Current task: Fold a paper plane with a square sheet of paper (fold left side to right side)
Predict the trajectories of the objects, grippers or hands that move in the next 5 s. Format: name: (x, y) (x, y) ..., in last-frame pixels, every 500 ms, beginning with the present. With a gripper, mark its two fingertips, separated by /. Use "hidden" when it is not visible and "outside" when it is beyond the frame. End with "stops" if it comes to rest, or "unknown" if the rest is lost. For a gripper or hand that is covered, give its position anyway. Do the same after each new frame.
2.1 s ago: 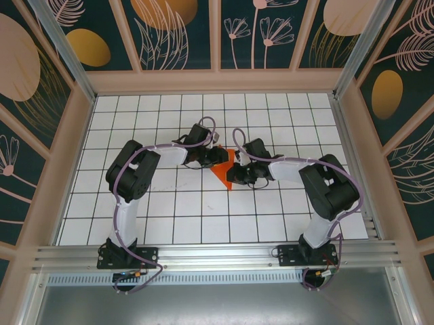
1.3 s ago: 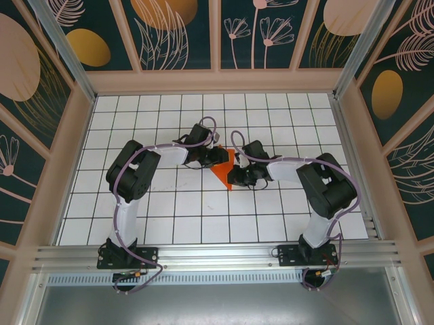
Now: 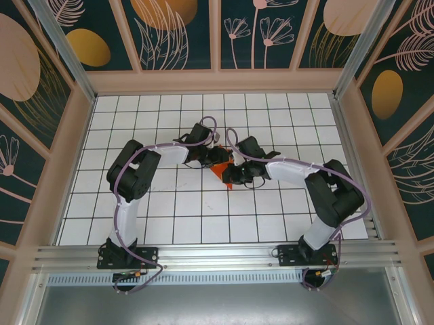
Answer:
robot's left gripper: (222, 162)/(228, 160) (222, 162)/(228, 160) (222, 162)/(228, 160) (222, 162)/(228, 160) (222, 162)/(228, 160) (222, 162)/(228, 160) (221, 161)/(228, 159) (222, 168)/(227, 166) (229, 173)/(233, 171) stops
robot's right gripper: (223, 180)/(224, 180) (226, 184)/(227, 185) (227, 186)/(229, 187) (230, 191)/(232, 191) (228, 178)/(230, 178) (230, 184)/(231, 184) stops

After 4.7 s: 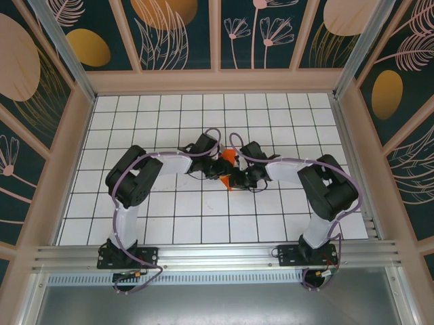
orange folded paper: (224, 165) (226, 163) (226, 162) (226, 162) (226, 162) (226, 162) (226, 162) (226, 154) (227, 140) (229, 136) (232, 137)
robot's left gripper: (228, 174)/(232, 172) (226, 166)/(231, 164) (225, 156)/(230, 154) (219, 141)/(224, 139) (207, 131)/(215, 127) (201, 136)/(208, 132) (217, 158)/(224, 155) (224, 153)/(228, 151) (227, 136)/(228, 135) (230, 120)/(231, 119) (230, 123)/(232, 122)
robot's right gripper: (231, 186)/(231, 186) (230, 183)/(231, 184) (229, 182)/(230, 182) (229, 182)/(230, 182) (229, 182)/(230, 182) (248, 150)/(255, 153) (255, 157)/(262, 160) (257, 157)/(264, 161) (250, 154)/(259, 161) (233, 152)/(238, 158) (234, 151)/(236, 153)

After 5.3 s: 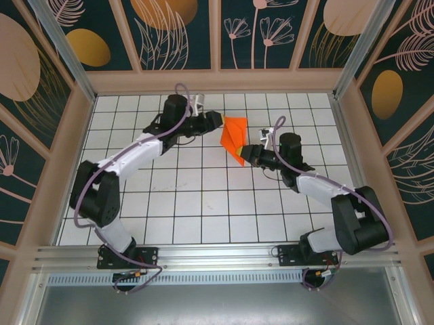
orange folded paper: (234, 138) (227, 140) (231, 166) (230, 170) (230, 171) (231, 173) stops
robot's left gripper: (216, 123)/(223, 120) (158, 117)/(175, 111) (162, 134)/(177, 126) (179, 142)/(191, 135) (205, 157)/(216, 151) (222, 158)/(223, 158) (225, 162)/(225, 162) (226, 162)/(226, 162) (207, 150)/(216, 150) (221, 169)/(232, 174) (224, 183)/(237, 189)
robot's right gripper: (237, 151)/(238, 152) (232, 158)/(235, 157) (239, 177)/(241, 175) (223, 189)/(234, 176) (237, 159)/(255, 157) (248, 161)/(259, 163) (241, 163)/(249, 163) (239, 166)/(242, 167) (242, 166)/(242, 166) (243, 162)/(243, 162) (241, 162)/(241, 162)

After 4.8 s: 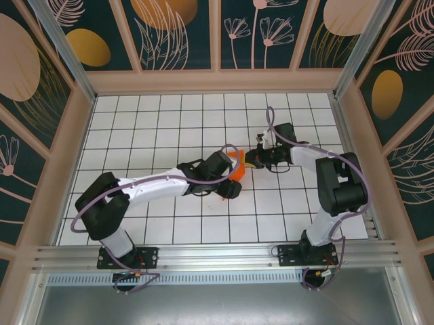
robot's left gripper: (225, 183)/(237, 189) (223, 183)/(234, 189) (224, 185)/(233, 190) (229, 186)/(231, 187) (233, 181)/(234, 181) (236, 179)/(236, 179) (235, 181)/(236, 181) (233, 182)/(233, 182) stops
robot's right gripper: (242, 161)/(242, 162) (240, 163)/(240, 164) (241, 165)/(241, 165) (240, 164)/(241, 165) (248, 153)/(256, 158) (242, 164)/(250, 169) (236, 168)/(244, 172) (236, 166)/(244, 170) (235, 162)/(244, 166) (231, 152)/(238, 156) (232, 160)/(232, 160)

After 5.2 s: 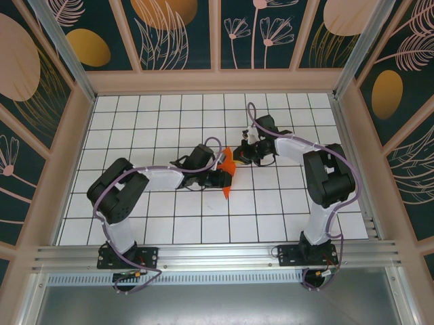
orange folded paper: (227, 170) (227, 170) (228, 170) (227, 170) (231, 171) (236, 172) (238, 170) (239, 169) (238, 167) (237, 161) (238, 165)
robot's left gripper: (227, 183)/(232, 182) (229, 179)/(241, 182) (224, 183)/(233, 186) (226, 182)/(232, 184) (230, 183)/(231, 183) (231, 185)/(231, 185) (235, 181)/(235, 181) (235, 180)/(236, 180) (236, 178)/(236, 178) (235, 172)/(235, 172) (236, 173)/(236, 173)
robot's right gripper: (232, 160)/(232, 160) (233, 161)/(233, 161) (233, 160)/(233, 160) (233, 160)/(233, 160) (233, 159)/(235, 160) (255, 150)/(263, 156) (250, 166)/(256, 171) (240, 167)/(247, 173) (236, 163)/(242, 169) (236, 162)/(240, 166) (236, 164)/(237, 166)

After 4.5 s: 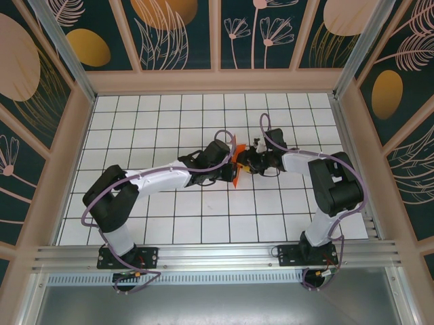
orange folded paper: (237, 161) (238, 165) (238, 168) (240, 171) stops
robot's left gripper: (235, 172)/(235, 172) (236, 173)/(236, 174) (236, 182)/(236, 182) (239, 183)/(239, 183) (239, 185)/(240, 185) (241, 185)/(241, 185) (241, 185)/(241, 185) (240, 185)/(242, 185) (239, 183)/(243, 182) (229, 173)/(234, 172) (234, 168)/(239, 166)
robot's right gripper: (236, 162)/(240, 166) (236, 164)/(237, 166) (238, 170)/(240, 172) (255, 168)/(261, 173) (251, 170)/(259, 177) (242, 168)/(250, 174) stops

